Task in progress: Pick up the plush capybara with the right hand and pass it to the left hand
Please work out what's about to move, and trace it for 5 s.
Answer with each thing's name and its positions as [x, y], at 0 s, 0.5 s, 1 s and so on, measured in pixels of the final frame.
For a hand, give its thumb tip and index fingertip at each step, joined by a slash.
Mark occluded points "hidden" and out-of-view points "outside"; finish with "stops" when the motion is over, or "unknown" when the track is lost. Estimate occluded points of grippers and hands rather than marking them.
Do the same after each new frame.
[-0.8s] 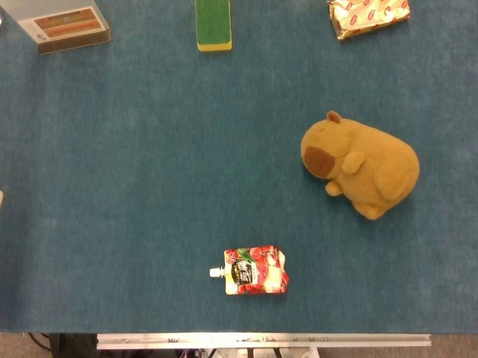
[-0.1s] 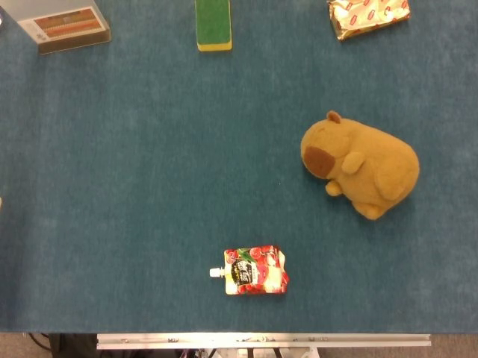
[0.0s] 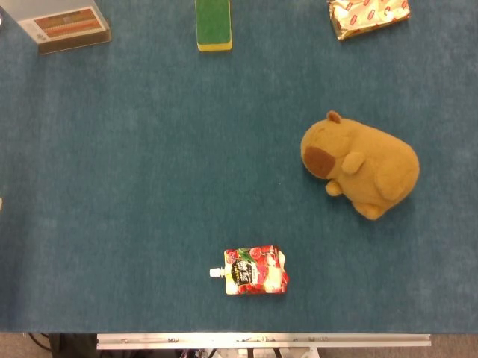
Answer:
brown plush capybara: [361, 163] [361, 163] [361, 163] [356, 165] [351, 164] [347, 151] [318, 147] [283, 174] [268, 190] [266, 192] [260, 194]
left robot hand: outside outside outside outside outside outside [56, 195]/[49, 156] [97, 182]/[83, 115] [121, 173]/[104, 87] [133, 178]/[126, 93] [145, 194]/[153, 113]
right robot hand: outside outside [403, 212]/[385, 141] [385, 211]/[364, 144] [374, 206]/[354, 142] [373, 198]/[357, 130] [353, 198]/[331, 124] [328, 215]/[292, 151] [315, 226]/[273, 170] [314, 227]/[270, 173] [309, 228]/[264, 177]

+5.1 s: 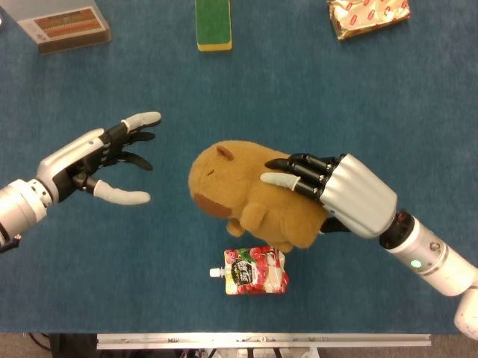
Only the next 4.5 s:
brown plush capybara: [258, 194] [248, 192] [239, 191] [229, 190] [221, 189] [220, 183] [218, 177] [213, 175] [204, 173] [193, 169]
left robot hand: [148, 197]/[159, 117] [172, 204]/[188, 127] [177, 205]/[196, 126] [182, 211]/[204, 130] [184, 207]/[208, 138] [180, 188]/[197, 131] [174, 171]/[184, 124] [170, 167]/[176, 122] [163, 165]/[169, 121] [153, 162]/[156, 119]
right robot hand: [308, 228]/[262, 177] [300, 226]/[252, 177] [291, 223]/[243, 176] [283, 219]/[233, 173] [277, 217]/[227, 171] [276, 216]/[230, 168] [275, 213]/[229, 156] [270, 214]/[233, 158] [280, 217]/[249, 166] [303, 218]/[278, 163]

